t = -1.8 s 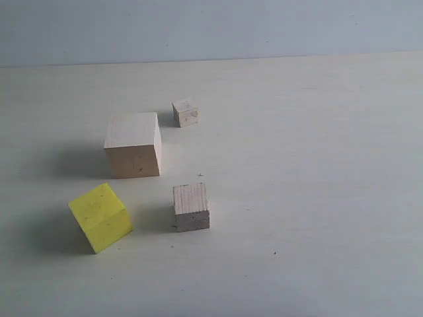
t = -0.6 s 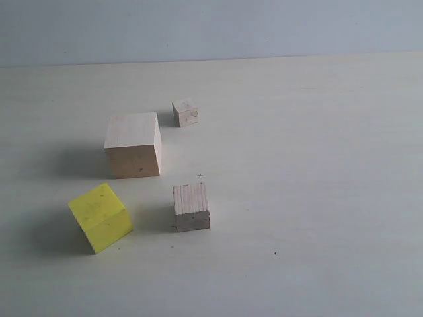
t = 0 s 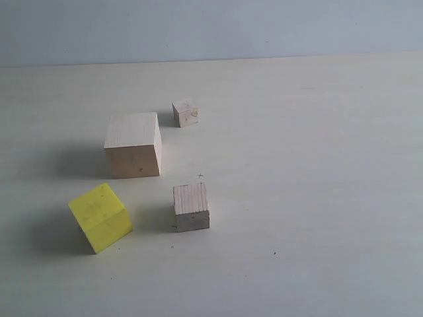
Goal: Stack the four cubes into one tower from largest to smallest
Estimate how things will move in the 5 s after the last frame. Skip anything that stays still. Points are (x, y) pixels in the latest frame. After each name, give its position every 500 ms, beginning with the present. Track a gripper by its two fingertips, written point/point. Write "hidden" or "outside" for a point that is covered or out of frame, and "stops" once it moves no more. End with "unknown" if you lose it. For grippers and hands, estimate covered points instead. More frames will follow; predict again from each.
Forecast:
large wooden cube: (133, 145) (133, 145) (133, 145) (133, 145) (133, 145) (140, 147) (156, 152) (171, 157) (174, 159) (179, 160) (184, 161)
robot's left gripper: outside (21, 62)/(22, 62) (61, 79)/(62, 79) (79, 94)/(79, 94) (81, 112)/(85, 112) (102, 113)/(106, 112) (130, 139)/(133, 138) (151, 151)/(155, 150) (141, 169)/(145, 168) (153, 164)/(157, 163) (156, 150)/(157, 149)
robot's right gripper: outside (391, 61)/(391, 61) (342, 144)/(342, 144) (338, 140)/(339, 140) (340, 157)/(341, 157) (341, 158)/(341, 158) (341, 158)/(341, 158) (341, 160)/(341, 160) (342, 163)/(342, 163) (343, 169)/(343, 169) (345, 182)/(345, 182)

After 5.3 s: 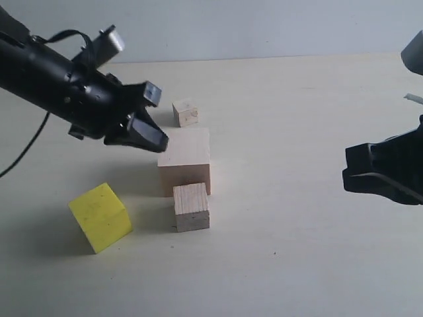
robot's left gripper: (167, 149)/(167, 149) (189, 191)/(189, 191) (187, 191)/(188, 191) (188, 184)/(188, 184) (192, 178)/(192, 178) (192, 174)/(193, 174) (187, 120)/(188, 120) (121, 9)/(121, 9) outside outside outside
robot's right gripper: (345, 183)/(346, 183) (347, 189)/(347, 189) (347, 190)/(347, 190) (347, 190)/(347, 190) (347, 190)/(347, 190) (347, 190)/(347, 190) (344, 190)/(344, 190) (274, 163)/(274, 163) (160, 181)/(160, 181) (85, 217)/(86, 217) (76, 193)/(77, 193)

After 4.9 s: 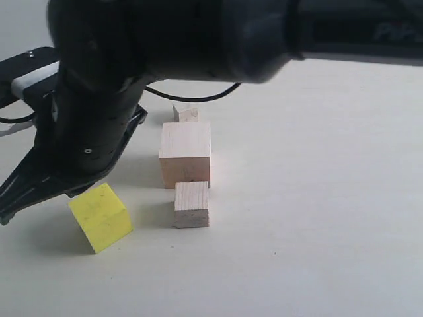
yellow cube: (100, 217) (100, 217) (100, 217) (100, 217) (107, 187) (127, 134) (158, 124) (188, 114) (181, 119) (185, 122) (184, 128)
robot's right gripper: (75, 194)/(75, 193) (49, 229)/(105, 180) (57, 208)/(114, 168) (76, 231)/(127, 194) (95, 222)/(133, 194) (136, 59)/(184, 44) (155, 100)/(201, 95) (167, 107)/(211, 104) (161, 112)/(205, 110) (165, 115)/(209, 113) (165, 123)/(208, 121)

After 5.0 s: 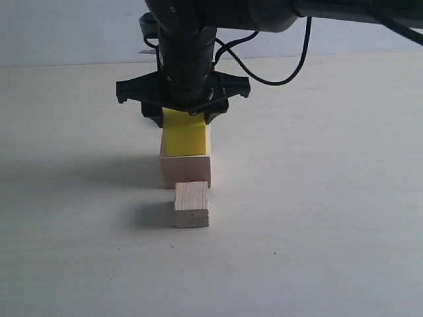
robot's right gripper: (165, 123)/(208, 121) (165, 122)/(207, 121) (162, 124)/(211, 122) (160, 114)/(211, 113) (161, 114)/(213, 114) (154, 120)/(207, 120) (150, 100)/(207, 100) (168, 118)/(175, 117) (171, 191)/(171, 191) (209, 258)/(209, 258) (175, 242)/(212, 235)

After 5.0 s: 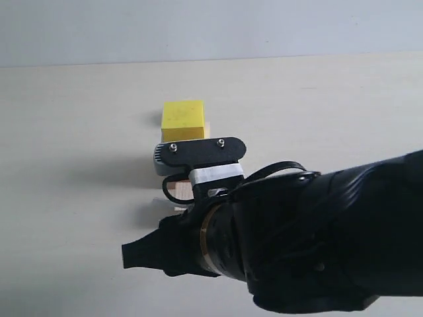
medium wooden cube: (192, 205) (192, 205) (192, 205) (192, 205) (192, 205) (192, 205) (192, 205) (194, 207) (198, 212) (198, 165) (202, 85)
robot's right gripper: (175, 242)/(212, 235) (161, 185)/(213, 188) (169, 206)/(217, 207) (163, 201)/(210, 200) (165, 203)/(212, 202) (170, 196)/(219, 195) (166, 197)/(214, 199) (175, 207)/(219, 209) (182, 212)/(220, 213) (172, 195)/(220, 195) (173, 75)/(224, 78)

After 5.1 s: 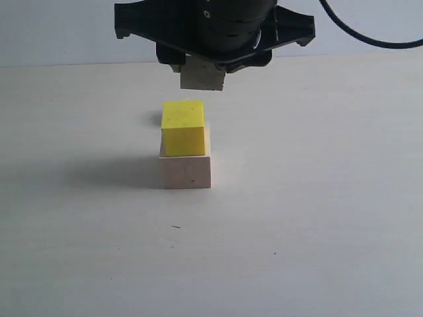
medium wooden cube: (203, 67) (191, 88) (182, 89) (181, 93) (181, 98) stops
robot's right gripper: (174, 66)/(225, 67) (168, 90)/(214, 88) (161, 91)/(204, 90) (160, 106)/(202, 104) (161, 104)/(203, 101) (159, 103)/(201, 100) (159, 106)/(200, 103) (159, 106)/(200, 103) (161, 97)/(203, 93) (160, 102)/(202, 97) (160, 105)/(202, 100)

